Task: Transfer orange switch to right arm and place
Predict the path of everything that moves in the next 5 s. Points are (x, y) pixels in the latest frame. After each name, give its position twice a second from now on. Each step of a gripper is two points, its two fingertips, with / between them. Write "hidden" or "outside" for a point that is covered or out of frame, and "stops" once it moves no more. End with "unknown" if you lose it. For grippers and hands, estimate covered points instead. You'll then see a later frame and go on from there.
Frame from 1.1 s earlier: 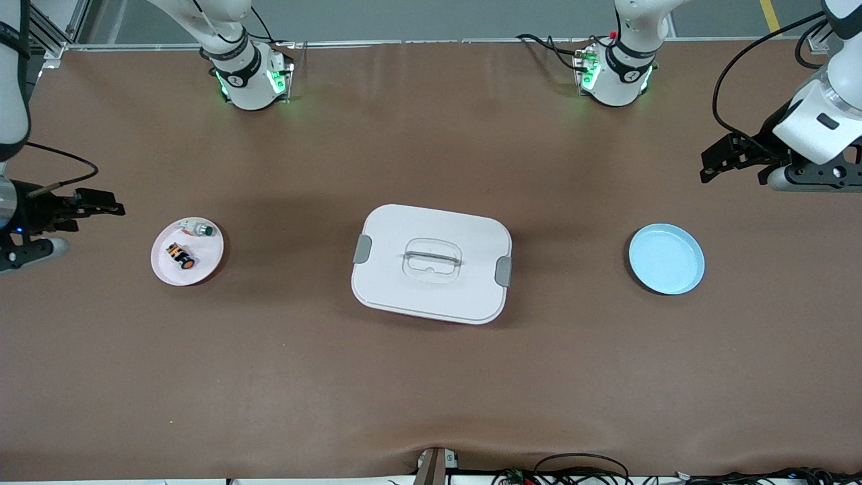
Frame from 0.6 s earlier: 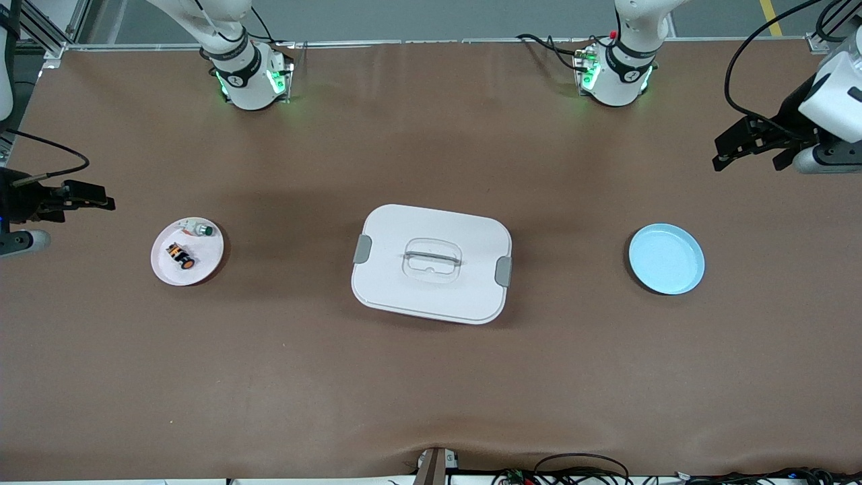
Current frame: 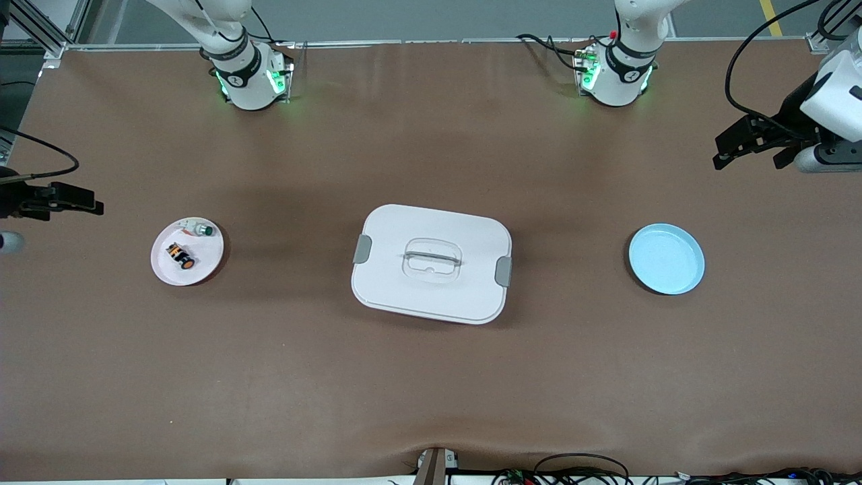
robot's left gripper: (717, 165)/(772, 164) (719, 163)/(774, 163) (718, 162)/(772, 163) (717, 171)/(771, 172) (721, 212)/(777, 211) (719, 209)/(774, 208) (726, 201)/(783, 199) (727, 181)/(784, 180) stops
robot's right gripper: (51, 215)/(100, 209) (13, 199)/(67, 199) (10, 191)/(64, 191) outside/(48, 186) outside/(51, 179) outside/(55, 180) outside/(51, 177) outside/(52, 173) (3, 168)/(58, 169) outside/(56, 168) outside/(53, 168)

